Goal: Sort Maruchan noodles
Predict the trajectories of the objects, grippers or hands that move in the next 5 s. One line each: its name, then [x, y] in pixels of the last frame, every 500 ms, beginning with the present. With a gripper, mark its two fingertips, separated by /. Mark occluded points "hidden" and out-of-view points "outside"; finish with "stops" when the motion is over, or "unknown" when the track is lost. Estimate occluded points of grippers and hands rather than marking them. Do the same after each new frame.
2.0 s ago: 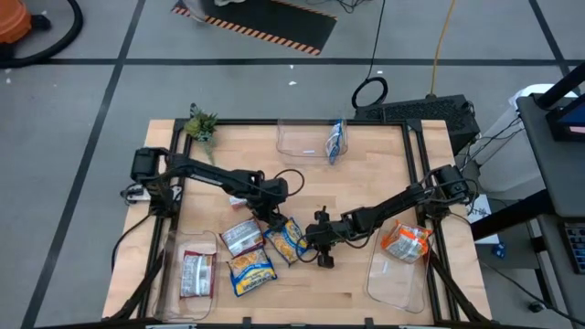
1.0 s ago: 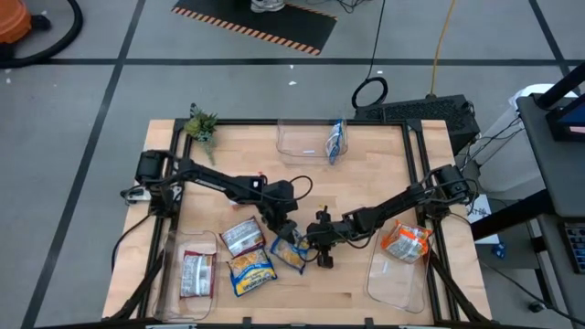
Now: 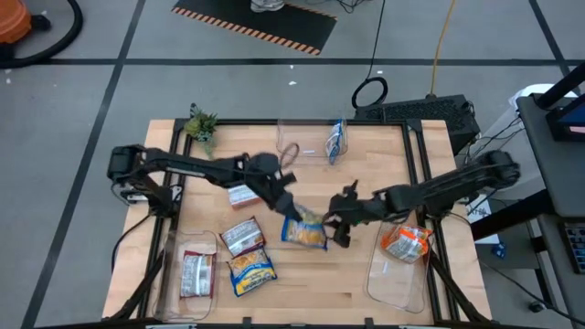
blue and yellow noodle packet: [304, 228] [304, 159] [311, 114] [315, 114] [308, 130] [299, 142] stops
robot's left gripper: [300, 221]/[302, 221] [304, 148]/[305, 147] [308, 103]/[311, 102] [321, 91]/[324, 90] [314, 89]/[318, 89] [315, 100]/[320, 100] [288, 136]/[293, 137] [254, 164]/[258, 167] [235, 188]/[240, 190] [217, 186]/[223, 189] [222, 174]/[230, 182]
robot's right gripper: [322, 223]/[324, 216] [346, 189]/[349, 182] [355, 194]/[357, 186] [359, 191]/[361, 183] [359, 189]/[361, 181] [359, 184]/[362, 177] [359, 184]/[362, 177] [359, 184]/[363, 178] [356, 179]/[359, 176] [351, 178]/[354, 175] [339, 178]/[342, 175]

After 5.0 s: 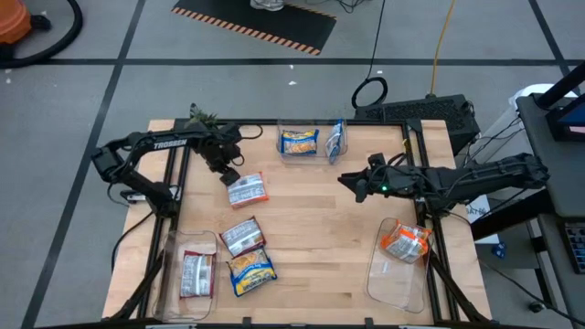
orange noodle packet: [246, 190] [246, 190] [245, 192] [246, 193] [246, 192] [248, 195] [252, 201] [256, 204] [260, 207] [263, 210] [263, 214]
dark red noodle packet: [242, 237] [242, 237] [242, 237] [242, 237] [242, 237] [242, 237] [245, 238] [249, 241] [253, 245] [255, 247] [255, 249]
robot's left gripper: [222, 174]/[230, 182] [225, 180]/[230, 187] [225, 192]/[227, 196] [225, 196]/[225, 196] [226, 190]/[226, 190] [226, 197]/[226, 197] [234, 206]/[234, 206] [243, 211]/[243, 211] [251, 218]/[251, 218] stops
robot's right gripper: [339, 178]/[342, 175] [332, 188]/[334, 185] [332, 188]/[334, 185] [332, 188]/[334, 185] [328, 186]/[330, 184] [278, 193]/[281, 187] [267, 197]/[271, 186] [262, 198]/[266, 187] [260, 195]/[261, 182] [266, 204]/[264, 192] [266, 215]/[263, 202]

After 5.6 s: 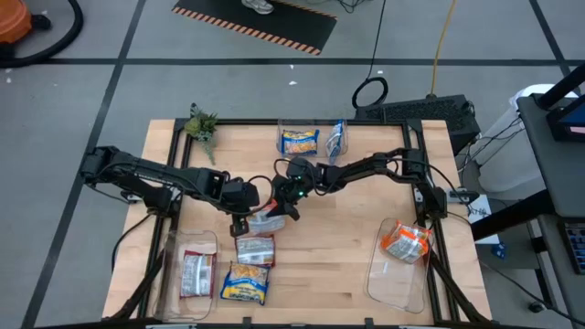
orange noodle packet: [264, 218] [268, 222] [280, 222] [314, 222] [361, 252] [416, 260] [415, 256] [406, 255] stops
robot's left gripper: [251, 214]/[251, 214] [251, 213]/[251, 213] [250, 208]/[254, 218] [252, 197]/[257, 208] [251, 182]/[258, 192] [257, 190]/[264, 199] [257, 213]/[264, 222] [248, 237]/[254, 246] [233, 237]/[242, 245] [235, 239]/[243, 248] [229, 240]/[237, 248]
robot's right gripper: [266, 217]/[264, 212] [268, 219]/[267, 216] [277, 217]/[277, 213] [312, 210]/[314, 206] [352, 248]/[356, 245] [403, 254]/[407, 249] [405, 253]/[408, 247] [405, 253]/[408, 243] [392, 248]/[396, 240] [380, 242]/[384, 235] [378, 243]/[381, 237]

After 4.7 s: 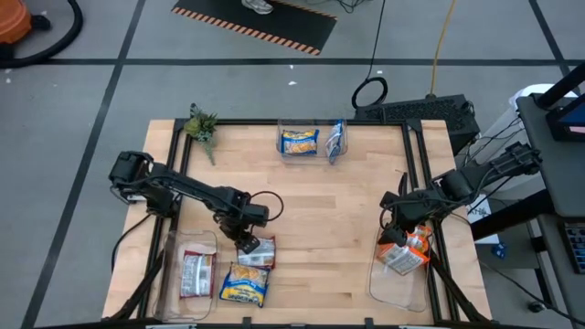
dark red noodle packet: [256, 252] [258, 253] [261, 254] [272, 257] [284, 259] [290, 261] [291, 261] [292, 262] [293, 259] [293, 254] [293, 250]
robot's left gripper: [234, 240]/[242, 248] [229, 239]/[237, 247] [239, 245]/[242, 249] [264, 245]/[264, 245] [277, 246]/[277, 246] [283, 250]/[283, 250] [283, 249]/[283, 249] [285, 246]/[285, 246] [281, 247]/[285, 253] [281, 228]/[284, 233] [280, 234]/[285, 242]
robot's right gripper: [379, 243]/[382, 236] [378, 243]/[381, 237] [377, 242]/[381, 236] [357, 237]/[361, 231] [314, 247]/[316, 238] [291, 254]/[291, 241] [293, 261]/[289, 251] [293, 264]/[290, 260] [292, 262]/[290, 259] [294, 254]/[292, 251] [292, 247]/[291, 244]

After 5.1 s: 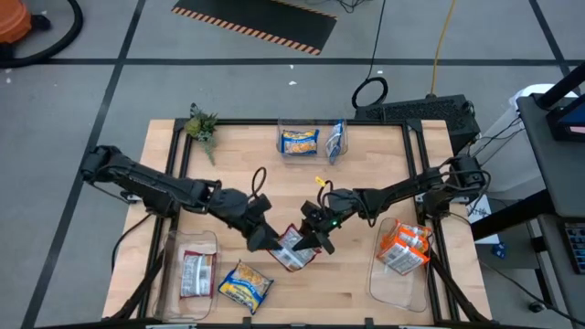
dark red noodle packet: [293, 249] [295, 251] [297, 253] [296, 252] [294, 252] [281, 261] [246, 265] [200, 265] [192, 261] [194, 258] [195, 257]
robot's left gripper: [279, 237]/[283, 248] [287, 247]/[292, 261] [292, 249]/[296, 263] [288, 250]/[292, 260] [289, 253]/[291, 259] [279, 266]/[279, 272] [245, 260]/[245, 266] [192, 270]/[192, 277] [186, 246]/[187, 255] [189, 245]/[191, 255] [186, 263]/[188, 281]
robot's right gripper: [292, 248]/[291, 244] [293, 249]/[291, 245] [294, 254]/[292, 250] [292, 251]/[290, 247] [292, 251]/[289, 246] [295, 248]/[292, 241] [301, 246]/[298, 238] [304, 248]/[302, 240] [306, 252]/[305, 245] stops

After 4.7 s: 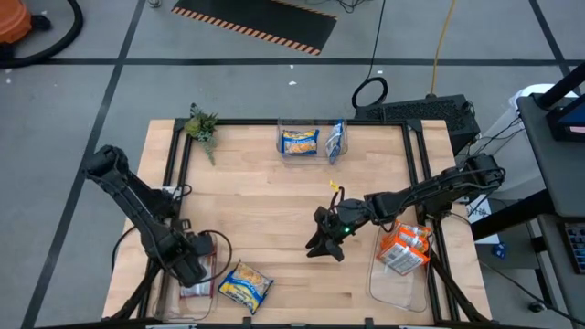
blue and yellow noodle packet: [245, 287] [245, 287] [245, 287] [245, 287] [245, 287] [245, 287] [245, 286] [245, 285] [248, 283] [260, 274] [277, 249]
robot's left gripper: [191, 247]/[193, 260] [186, 279]/[188, 296] [221, 255]/[225, 268] [234, 236]/[237, 250] [234, 235]/[239, 248] [234, 235]/[240, 247] [234, 234]/[241, 246] [236, 233]/[242, 245] [238, 228]/[245, 240] [241, 221]/[248, 233] [261, 220]/[262, 232]
robot's right gripper: [307, 255]/[306, 247] [307, 255]/[306, 247] [304, 260]/[303, 252] [285, 264]/[286, 253] [270, 284]/[269, 270] [276, 296]/[273, 281] [271, 296]/[267, 282] [267, 290]/[264, 280] [271, 279]/[271, 279] [278, 265]/[278, 265] [285, 238]/[285, 238]

